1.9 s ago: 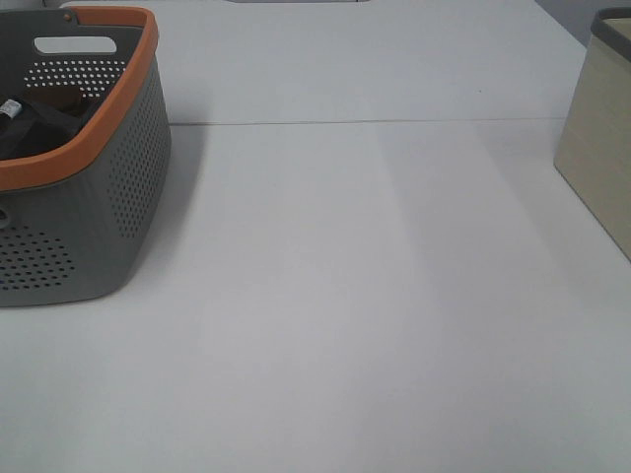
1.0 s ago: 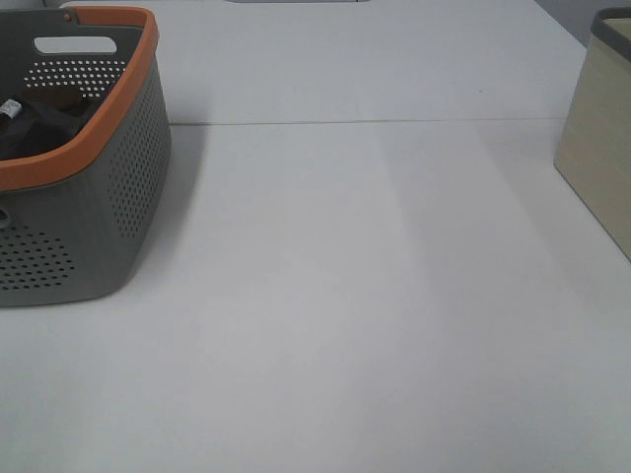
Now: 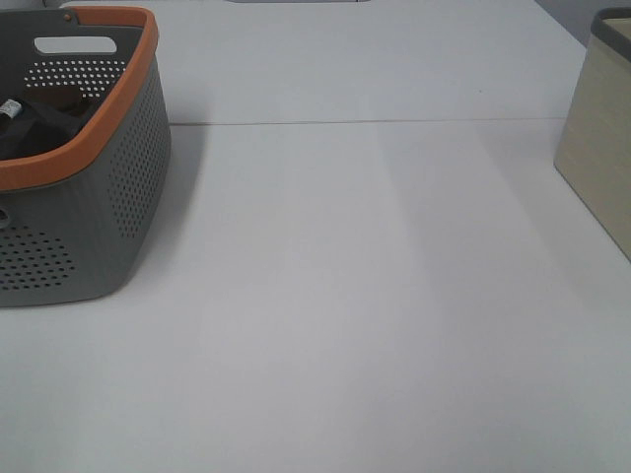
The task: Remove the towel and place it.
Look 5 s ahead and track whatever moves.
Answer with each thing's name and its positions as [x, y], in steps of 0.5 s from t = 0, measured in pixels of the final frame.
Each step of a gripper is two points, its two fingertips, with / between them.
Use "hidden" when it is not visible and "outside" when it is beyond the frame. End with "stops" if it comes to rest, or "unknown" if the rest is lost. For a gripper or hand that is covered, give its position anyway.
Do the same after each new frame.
left gripper: outside outside outside outside outside outside outside [2, 136]/[43, 128] [9, 139]/[43, 133] [20, 145]/[43, 140] [32, 150]/[43, 148]

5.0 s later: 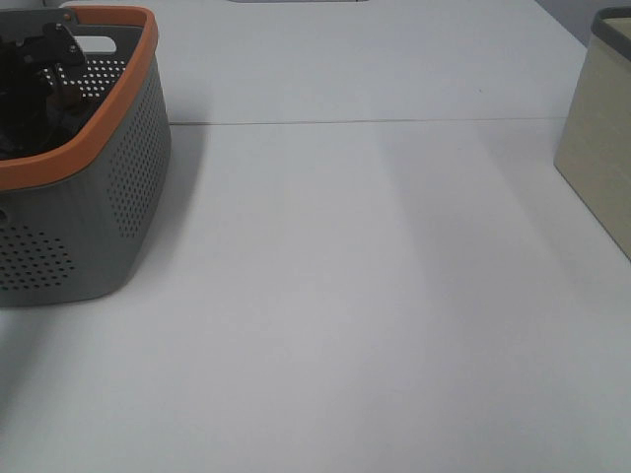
dark grey towel: [34, 132] [34, 131] [34, 129] [34, 124] [34, 111] [37, 96] [52, 77] [139, 69] [308, 99] [317, 104] [302, 104]
left gripper: [32, 150]/[43, 148] [26, 139]/[36, 138] [20, 129]/[29, 128] [16, 122]/[24, 121] outside outside outside outside outside outside outside
right gripper: outside outside outside outside outside outside outside outside outside [590, 156]/[628, 146] [540, 139]/[611, 123]

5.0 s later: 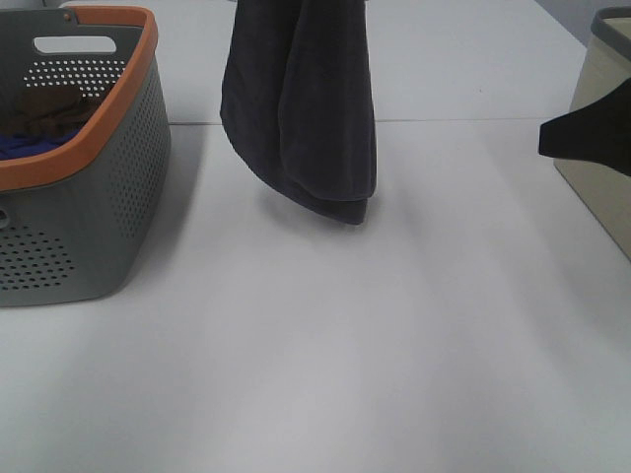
dark grey towel: [302, 104] [308, 100] [313, 98] [315, 100] [317, 99] [320, 97] [321, 98] [322, 99] [323, 100] [322, 101] [316, 109]
right gripper: [540, 139]/[611, 123] [421, 94]/[476, 76] [327, 78]/[372, 56] [281, 112]/[328, 89] [261, 120]/[310, 101] [277, 99]/[323, 85] [297, 99]/[338, 85] [314, 112]/[350, 95] [331, 124]/[361, 105] [327, 147]/[355, 125] [326, 183]/[337, 173]

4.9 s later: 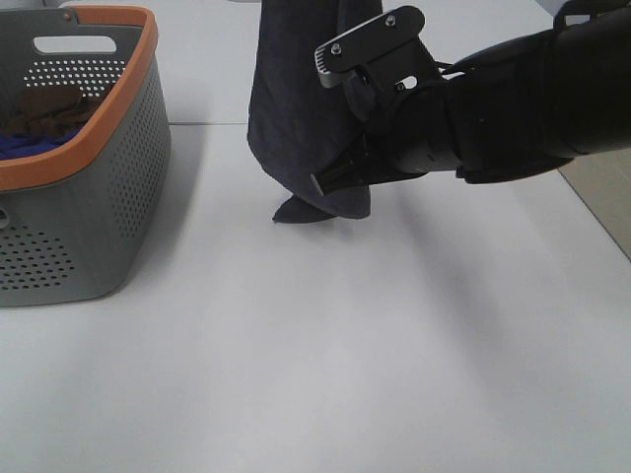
dark grey towel: [315, 105] [318, 119] [312, 142] [318, 157] [349, 154] [372, 145] [381, 122] [377, 98] [361, 83] [377, 66] [384, 59]
right gripper: [323, 169]/[335, 158] [334, 221]/[341, 215] [315, 262]/[320, 257] [323, 273]/[329, 268] [393, 226]/[399, 222] [446, 172]/[452, 168] [467, 103]/[473, 100] [472, 44]/[478, 42] [460, 34]/[466, 32] outside outside

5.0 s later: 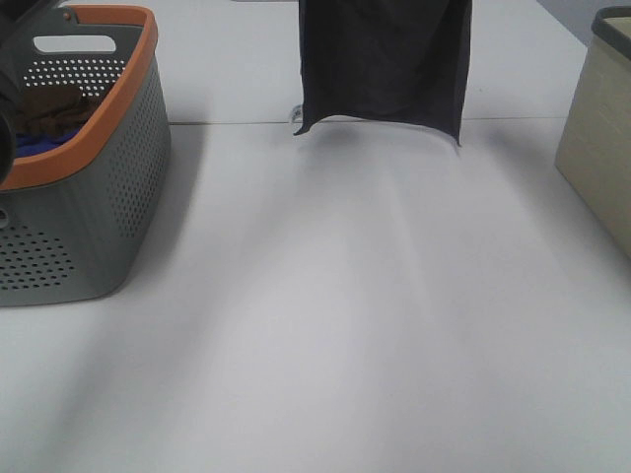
dark grey towel: [384, 59] [368, 120] [383, 158] [391, 194] [388, 219] [387, 235] stops
left gripper: outside [307, 69]/[314, 69] [308, 125]/[315, 125] [292, 199]/[299, 199] [273, 248]/[280, 248] [272, 254]/[279, 254] [251, 249]/[307, 262] [208, 165]/[279, 180] [162, 68]/[243, 84] [41, 43]/[132, 46] outside
right gripper: outside [480, 126]/[487, 127] [500, 171]/[507, 171] [514, 227]/[522, 227] [502, 273]/[530, 270] [485, 305]/[552, 301] [501, 254]/[574, 254] outside outside outside outside

